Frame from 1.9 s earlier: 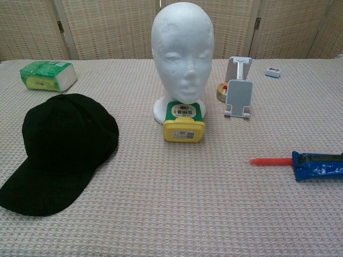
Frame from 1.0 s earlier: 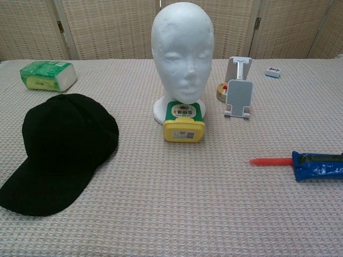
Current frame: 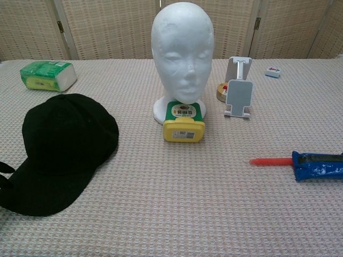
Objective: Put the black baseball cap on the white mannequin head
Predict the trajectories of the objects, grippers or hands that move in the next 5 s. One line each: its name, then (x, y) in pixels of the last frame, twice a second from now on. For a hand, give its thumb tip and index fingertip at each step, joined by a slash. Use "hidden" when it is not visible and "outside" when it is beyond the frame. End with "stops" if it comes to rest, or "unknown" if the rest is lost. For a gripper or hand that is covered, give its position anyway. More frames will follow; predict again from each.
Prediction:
black baseball cap: (62, 152) (62, 152) (62, 152) (62, 152) (65, 150) (64, 139) (59, 126) (55, 112) (40, 81) (26, 42) (44, 16)
five-fingered robot hand: (0, 231)/(12, 186) (4, 226)/(25, 185) (15, 216)/(30, 180) (21, 210)/(34, 179) (25, 206)/(32, 180) (21, 192)/(21, 177) (11, 176)/(6, 169) (0, 154)/(0, 147) outside outside (0, 36)/(0, 27)

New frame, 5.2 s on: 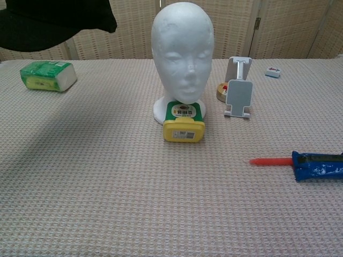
black baseball cap: (51, 6) (76, 0) (95, 0) (118, 0) (140, 0) (160, 0) (168, 3) (174, 20) (178, 32) (179, 36) (179, 36)
five-fingered robot hand: (0, 36)/(0, 27) (18, 6)/(16, 0) (41, 0)/(40, 0) (57, 0)/(56, 0) outside outside (111, 7)/(109, 5) (124, 35)/(121, 27) (129, 46)/(136, 20) (102, 52)/(114, 0) outside

